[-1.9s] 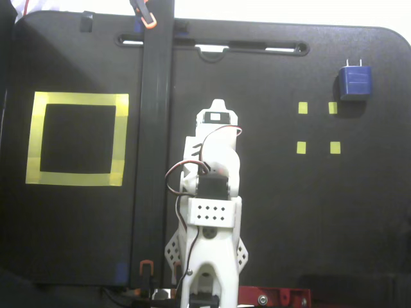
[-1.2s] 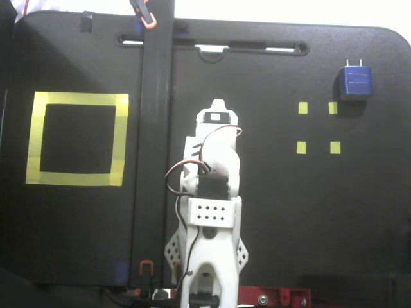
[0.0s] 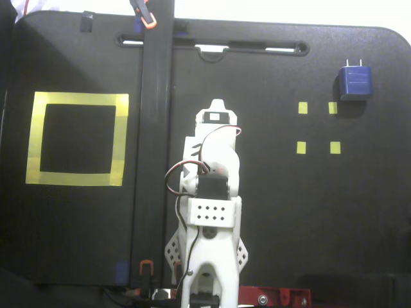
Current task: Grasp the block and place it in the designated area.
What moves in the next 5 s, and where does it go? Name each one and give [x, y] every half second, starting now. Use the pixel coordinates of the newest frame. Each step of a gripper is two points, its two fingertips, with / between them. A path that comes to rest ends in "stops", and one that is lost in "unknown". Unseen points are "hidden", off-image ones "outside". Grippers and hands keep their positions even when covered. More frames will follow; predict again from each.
gripper: [218, 101]/[218, 101] [218, 98]/[218, 98] [222, 53]/[222, 53] [225, 38]/[225, 38] [272, 49]/[272, 49] [328, 84]/[328, 84] [328, 85]/[328, 85] [356, 38]/[356, 38] [382, 30]/[382, 30] [375, 61]/[375, 61] [380, 69]/[380, 69]

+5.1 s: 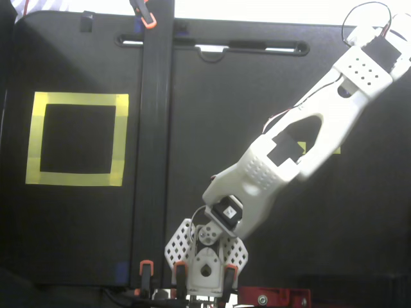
gripper: [382, 67]/[382, 67] [380, 67]/[380, 67] [389, 54]/[389, 54] [376, 62]/[376, 62] [383, 62]/[346, 59] [386, 63]/[331, 59] [384, 78]/[332, 74] [379, 82]/[329, 78] [376, 80]/[327, 78] [379, 84]/[330, 80] [378, 86]/[346, 84]

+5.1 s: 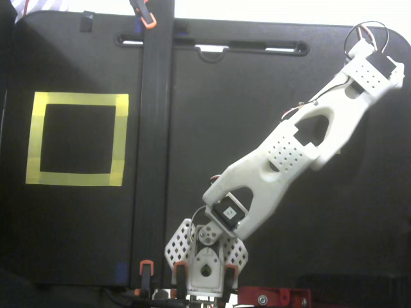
blue plug charger block: hidden hidden hidden hidden [338, 82] [313, 91] [294, 94] [267, 86] [203, 81] [127, 94] [93, 121]
gripper: [377, 87]/[347, 84] [372, 92]/[343, 90] [370, 91]/[341, 88] [364, 80]/[333, 76] [347, 86]/[315, 82] [323, 94]/[290, 90] [309, 96]/[278, 92] [287, 84]/[256, 80] [213, 68]/[182, 64] [147, 89]/[116, 86] [112, 118]/[79, 116]

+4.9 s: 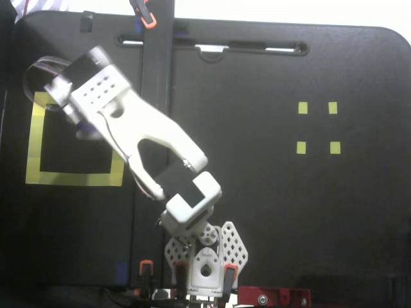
blue plug charger block: [94, 120] [92, 124] [89, 136] [87, 135] stops
gripper: [114, 114]/[81, 113] [110, 121]/[78, 120] [106, 134]/[76, 131] [103, 133]/[74, 130] [102, 133]/[74, 130] [104, 135]/[57, 132] [106, 136]/[53, 134] [106, 122]/[48, 118] [108, 119]/[47, 114] [109, 119]/[90, 117] [105, 116]/[105, 116]

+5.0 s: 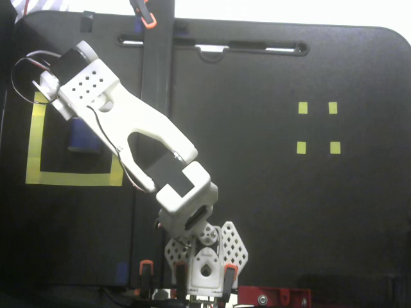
gripper: [105, 116]/[105, 116] [104, 113]/[104, 113] [137, 92]/[137, 92] [206, 72]/[206, 72] [216, 53]/[216, 53] [221, 42]/[221, 42] [219, 58]/[219, 58] [219, 75]/[219, 75] [215, 101]/[215, 101] stops

